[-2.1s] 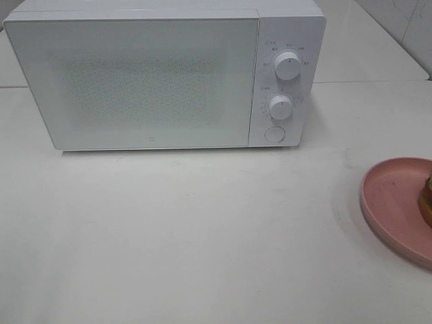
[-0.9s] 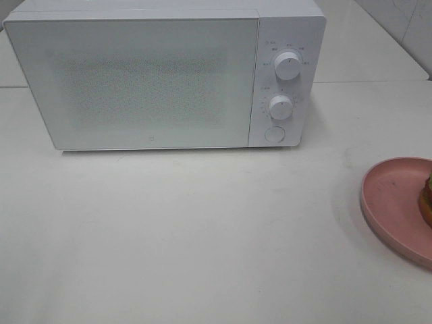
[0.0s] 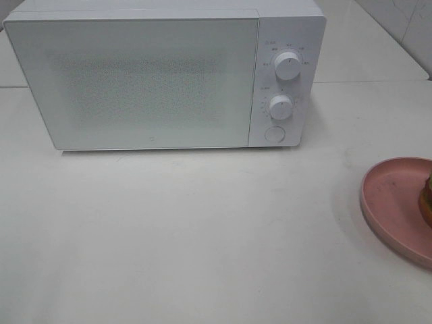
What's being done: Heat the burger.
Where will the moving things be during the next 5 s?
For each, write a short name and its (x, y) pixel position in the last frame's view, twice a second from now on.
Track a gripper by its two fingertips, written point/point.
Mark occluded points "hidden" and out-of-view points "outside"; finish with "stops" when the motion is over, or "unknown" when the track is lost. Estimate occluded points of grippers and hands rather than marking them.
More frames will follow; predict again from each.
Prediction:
black robot gripper: outside outside (382, 81)/(387, 78) (336, 92)/(341, 91) (290, 104)/(295, 103) (280, 131)/(285, 130) (282, 131)/(286, 130) (291, 126)/(294, 130) (299, 131)/(301, 136) (301, 139)/(303, 144) (292, 146)/(293, 151)

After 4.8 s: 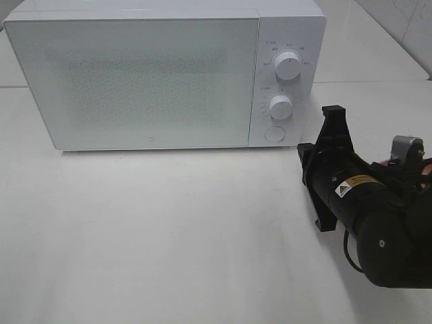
white microwave door: (142, 84) (142, 84) (142, 84) (142, 84) (142, 84) (140, 89) (139, 93) (129, 108) (104, 133) (89, 148) (89, 148)
black robot gripper: (300, 145)/(301, 150) (280, 148)/(281, 153) (278, 144)/(279, 148) (277, 140)/(277, 144) (275, 135)/(275, 139) (274, 135)/(275, 139) (274, 134)/(274, 139) (273, 134)/(274, 138) (272, 131)/(273, 135) (269, 134)/(271, 138) (260, 143)/(263, 147)

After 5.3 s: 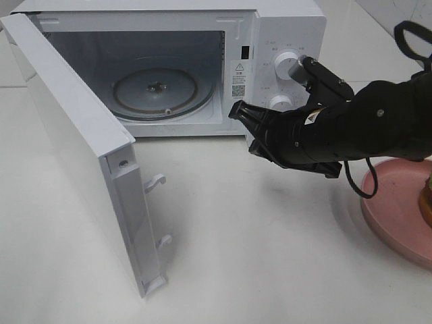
black robot gripper: (251, 148)/(254, 151) (279, 190)/(285, 190) (323, 204)/(330, 204) (368, 199)/(393, 193) (356, 204)/(425, 190) (350, 211)/(417, 197) (349, 216)/(411, 202) (350, 221)/(406, 207) (349, 219)/(398, 209) (360, 221)/(386, 214) (375, 225)/(389, 219)

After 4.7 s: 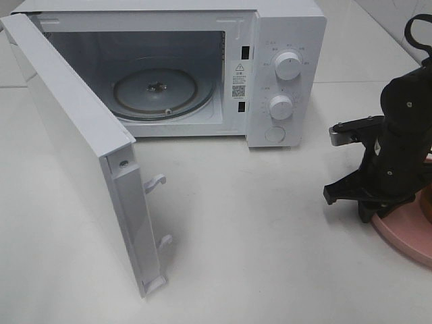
pink plate: (422, 211) (427, 211) (429, 209) (430, 201) (431, 192) (430, 189) (429, 188) (423, 183) (410, 171) (394, 163) (349, 158)
burger: (430, 200) (431, 200) hidden (431, 194) hidden hidden hidden hidden hidden (402, 134) (350, 124)
black robot gripper: (365, 221)/(381, 216) (382, 227)/(395, 221) (394, 229)/(405, 221) (392, 222)/(403, 214) (403, 221)/(412, 212) (415, 229)/(422, 221) (415, 234)/(421, 224) (411, 234)/(416, 223) (403, 224)/(406, 211) (396, 215)/(398, 201) (369, 207)/(371, 194)

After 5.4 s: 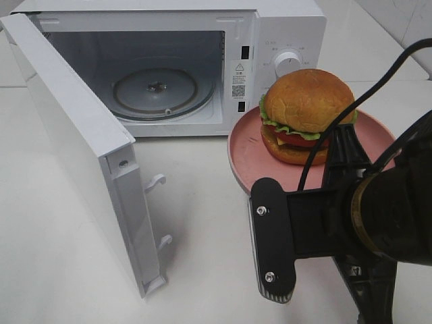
pink plate: (313, 154) (287, 152) (262, 143) (254, 149) (247, 158) (241, 161) (216, 156) (193, 138) (175, 125) (163, 116) (155, 109)
burger: (308, 117) (281, 115) (250, 102) (241, 111) (230, 123) (223, 128) (200, 124) (181, 107) (166, 94) (156, 89) (150, 80)
black robot gripper: (347, 201)/(348, 188) (325, 195)/(327, 182) (309, 181)/(310, 168) (308, 180)/(308, 167) (306, 183)/(304, 171) (300, 182)/(299, 171) (273, 173)/(272, 163) (244, 152)/(243, 142) (219, 136)/(217, 127) (201, 127)/(200, 119) (188, 119)/(187, 111)

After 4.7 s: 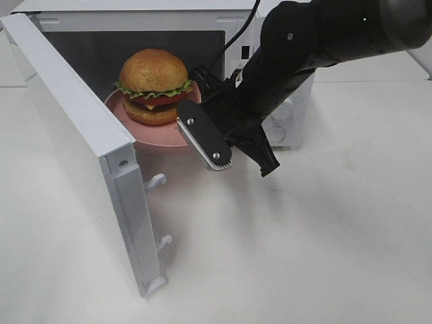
pink plate: (160, 113) (152, 106) (146, 101) (149, 101) (145, 89) (148, 91) stops
burger: (154, 87) (148, 75) (141, 74) (144, 74) (142, 61) (144, 63) stops
black robot gripper: (196, 124)/(194, 115) (184, 116)/(182, 108) (172, 111)/(171, 104) (169, 111)/(167, 104) (169, 107)/(168, 100) (169, 110)/(168, 103) (169, 112)/(167, 98) (178, 116)/(173, 90) (184, 128)/(180, 80) (195, 124)/(191, 65) (219, 132)/(215, 64)

